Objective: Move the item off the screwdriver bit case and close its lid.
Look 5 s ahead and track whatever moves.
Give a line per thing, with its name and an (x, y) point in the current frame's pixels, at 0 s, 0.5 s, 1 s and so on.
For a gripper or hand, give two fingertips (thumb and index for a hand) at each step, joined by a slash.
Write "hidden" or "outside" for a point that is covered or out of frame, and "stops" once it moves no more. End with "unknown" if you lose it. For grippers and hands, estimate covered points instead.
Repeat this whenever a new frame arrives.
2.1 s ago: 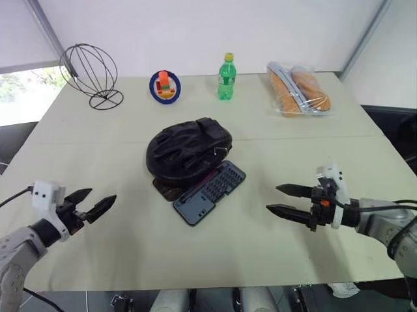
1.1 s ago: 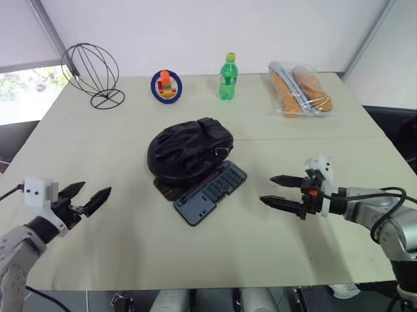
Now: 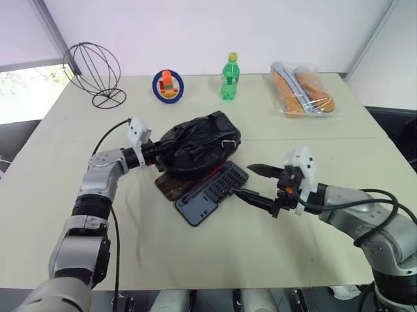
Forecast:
black boxing focus mitt: (197, 146) (130, 127) (50, 149) (42, 163) (37, 166) (39, 166) (40, 165) (41, 164) (43, 163) (47, 161) (49, 160)
screwdriver bit case with translucent lid: (200, 185) (197, 185) (200, 185) (199, 185) (197, 185) (198, 185) (199, 184) (200, 183) (202, 192) (216, 189) (224, 187)
left gripper: (175, 142)/(176, 146) (119, 115)/(123, 119) (34, 138)/(40, 143) (31, 161)/(42, 163) (27, 170)/(56, 169) (88, 159)/(111, 168) (164, 151)/(174, 165) (170, 168)/(172, 174) (178, 167)/(179, 171) (198, 163)/(197, 168) (208, 164)/(207, 169)
right gripper: (247, 167)/(231, 190) (246, 166)/(231, 189) (242, 166)/(229, 189) (242, 164)/(229, 187) (251, 160)/(238, 182) (250, 154)/(239, 179) (244, 156)/(235, 186) (248, 166)/(237, 196) (253, 169)/(242, 199) (262, 177)/(251, 207) (266, 178)/(254, 206)

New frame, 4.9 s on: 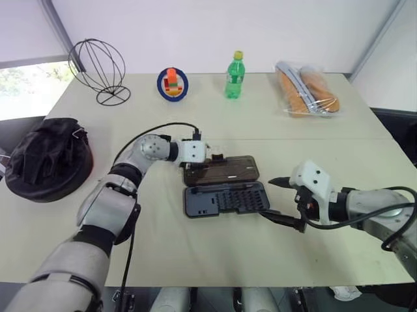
black boxing focus mitt: (50, 159) (47, 161) (43, 163) (39, 166) (35, 171) (33, 176) (33, 176) (33, 176) (32, 180) (33, 177) (31, 176)
screwdriver bit case with translucent lid: (225, 187) (222, 186) (220, 185) (217, 185) (213, 186) (210, 188) (210, 188) (209, 190) (205, 190) (207, 185) (206, 183)
left gripper: (210, 161)/(208, 166) (202, 175)/(202, 179) (195, 189)/(195, 192) (191, 196)/(192, 199) (189, 196)/(190, 199) (186, 198)/(187, 200) (186, 196)/(187, 199) (186, 194)/(186, 196) (182, 194)/(183, 196) (186, 192)/(186, 195) (179, 157)/(180, 160)
right gripper: (268, 182)/(255, 211) (261, 161)/(248, 187) (254, 140)/(240, 163) (245, 141)/(234, 160) (234, 150)/(229, 161) (227, 157)/(225, 169) (229, 153)/(226, 175) (231, 157)/(228, 168) (227, 161)/(227, 170) (226, 153)/(229, 162) (226, 151)/(229, 158)
human hand: outside outside outside outside outside (412, 158)/(404, 162) (373, 133)/(381, 142) (366, 125)/(370, 131) (353, 123)/(357, 129) (358, 118)/(362, 124) (358, 116)/(363, 122)

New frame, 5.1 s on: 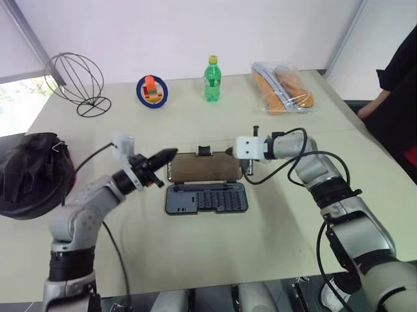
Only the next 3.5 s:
black boxing focus mitt: (30, 175) (30, 175) (30, 174) (33, 169) (38, 166) (36, 167) (35, 168) (33, 171)
screwdriver bit case with translucent lid: (206, 183) (205, 183) (205, 184) (209, 191) (211, 196) (210, 196) (208, 195) (206, 194)
left gripper: (177, 149)/(178, 151) (160, 148)/(161, 150) (175, 161)/(175, 164) (179, 152)/(180, 154) (188, 134)/(189, 137) (202, 159)/(203, 162) (205, 171)/(204, 174) (203, 176)/(201, 179)
right gripper: (225, 151)/(229, 157) (222, 149)/(227, 156) (230, 134)/(228, 151) (244, 100)/(238, 128) (217, 170)/(214, 191) (200, 205)/(198, 210) stops
human hand: (358, 116)/(363, 122) (362, 114)/(366, 120) (364, 114)/(368, 120) (372, 115)/(376, 121) (373, 120)/(378, 127) (370, 119)/(375, 126) (369, 121)/(375, 128) (367, 124)/(375, 132)

